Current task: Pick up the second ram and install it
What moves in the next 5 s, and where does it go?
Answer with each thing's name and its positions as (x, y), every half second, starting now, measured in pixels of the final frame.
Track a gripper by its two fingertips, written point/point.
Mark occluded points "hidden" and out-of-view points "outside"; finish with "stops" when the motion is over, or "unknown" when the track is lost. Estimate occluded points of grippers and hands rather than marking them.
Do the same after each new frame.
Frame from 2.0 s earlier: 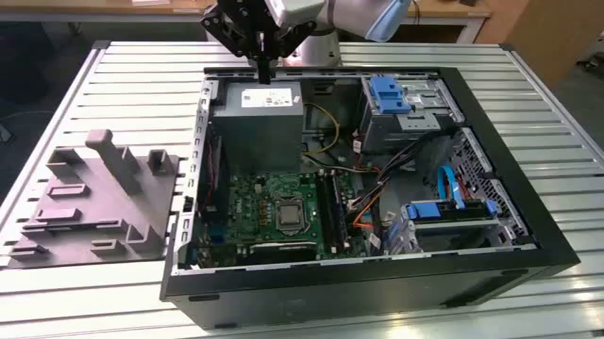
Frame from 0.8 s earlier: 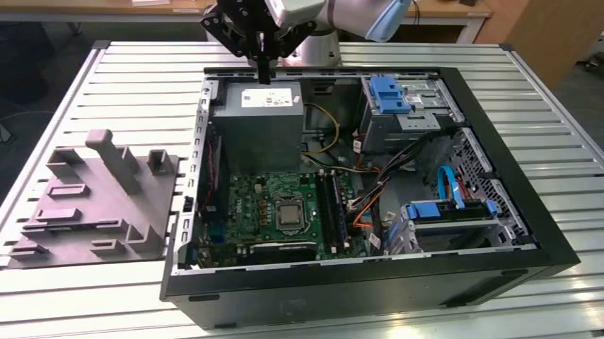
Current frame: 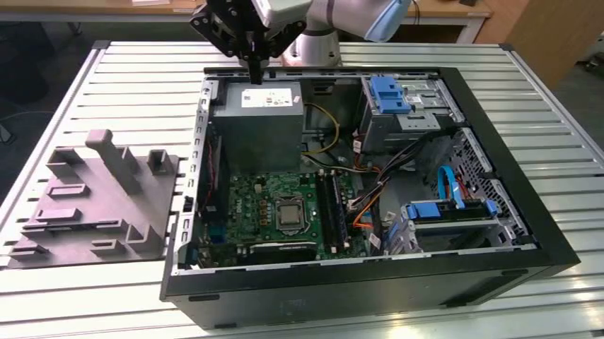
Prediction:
gripper: (258, 86)/(258, 86) (250, 86)/(250, 86) (243, 87)/(243, 87) (235, 87)/(235, 87) (227, 87)/(227, 87) (219, 87)/(218, 87) (209, 88)/(209, 88) (200, 88)/(200, 88) (191, 88)/(191, 88) (183, 89)/(183, 89) (174, 89)/(174, 89)

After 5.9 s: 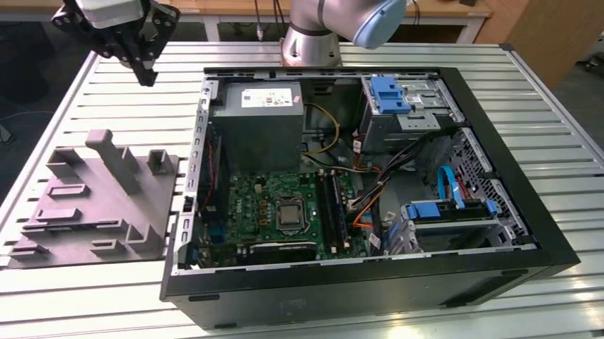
gripper: (153, 90)/(153, 90) (139, 90)/(139, 90) (125, 91)/(124, 91) (111, 91)/(111, 91) (98, 92)/(98, 92) (87, 92)/(87, 92) (75, 93)/(75, 93) (56, 94)/(56, 94) (48, 95)/(47, 95) (43, 96)/(43, 96) (41, 98)/(41, 98)

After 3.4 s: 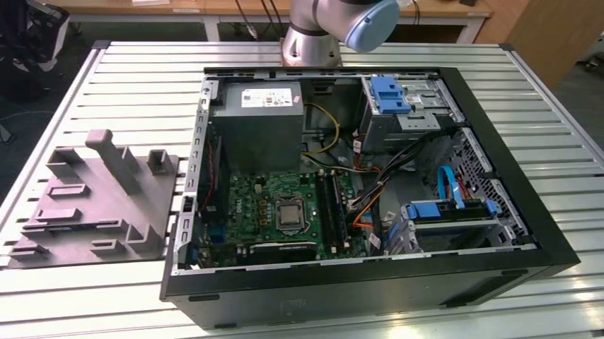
gripper: (58, 94)/(58, 94) (49, 95)/(49, 95) (44, 96)/(43, 96) (41, 98)/(41, 98) (41, 98)/(40, 98) (39, 101)/(39, 101) (38, 107)/(38, 107) (37, 113)/(37, 113) (36, 119)/(35, 119) (34, 124)/(33, 124) (32, 129)/(32, 129)

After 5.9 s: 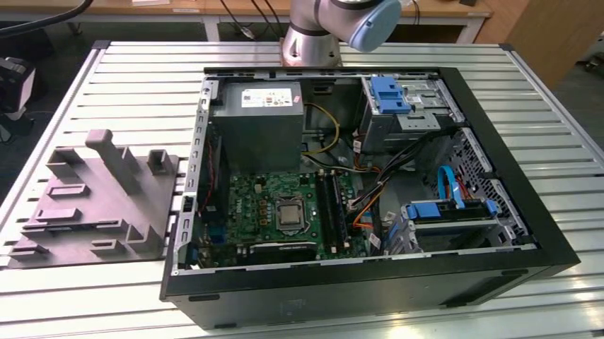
gripper: (30, 141)/(30, 141) (29, 147)/(29, 147) (29, 152)/(29, 152) (28, 157)/(28, 157) (28, 162)/(28, 162) (29, 166)/(28, 166) (29, 171)/(29, 171) stops

